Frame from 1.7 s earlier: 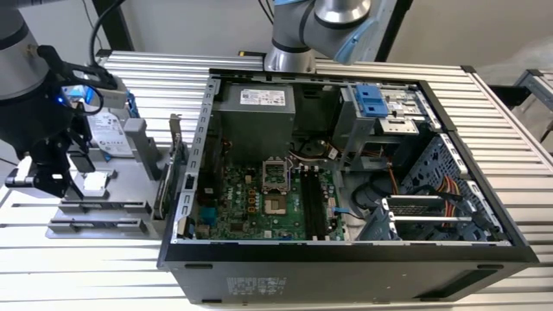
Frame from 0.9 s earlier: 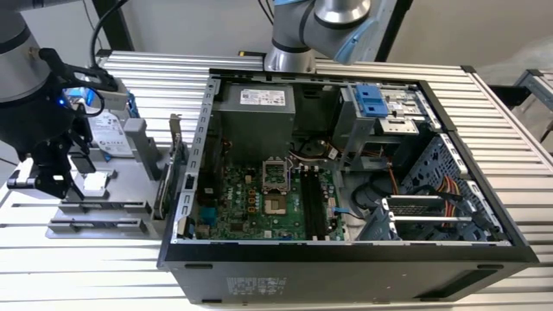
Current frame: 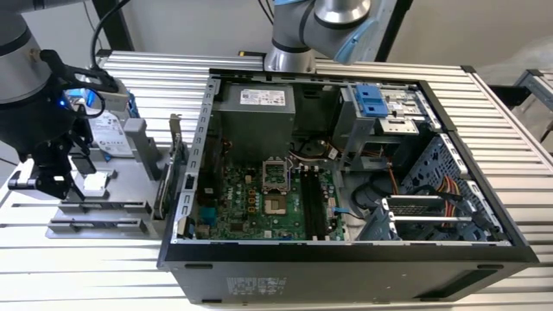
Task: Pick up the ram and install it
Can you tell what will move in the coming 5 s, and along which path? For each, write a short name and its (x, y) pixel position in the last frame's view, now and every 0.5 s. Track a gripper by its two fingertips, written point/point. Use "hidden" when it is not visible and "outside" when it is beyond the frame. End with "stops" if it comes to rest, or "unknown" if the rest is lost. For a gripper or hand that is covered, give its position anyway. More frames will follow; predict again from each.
gripper: (89, 158)/(67, 208) (90, 158)/(68, 208) (91, 160)/(69, 209) (90, 162)/(69, 212) (91, 165)/(69, 215) (91, 166)/(69, 217) (91, 167)/(70, 218) stops

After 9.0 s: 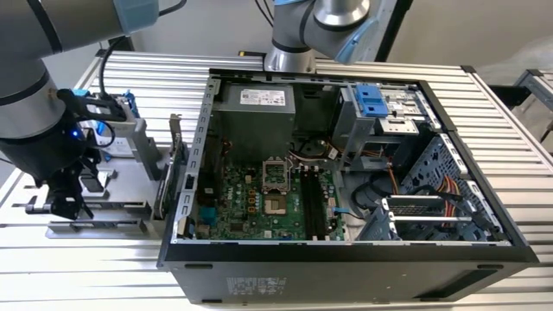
gripper: (97, 177)/(77, 227) (98, 178)/(78, 228) (98, 179)/(79, 228) (98, 179)/(79, 228) (99, 180)/(80, 229) (100, 181)/(81, 230) (100, 183)/(82, 232) (101, 185)/(82, 234) (102, 186)/(83, 235) stops

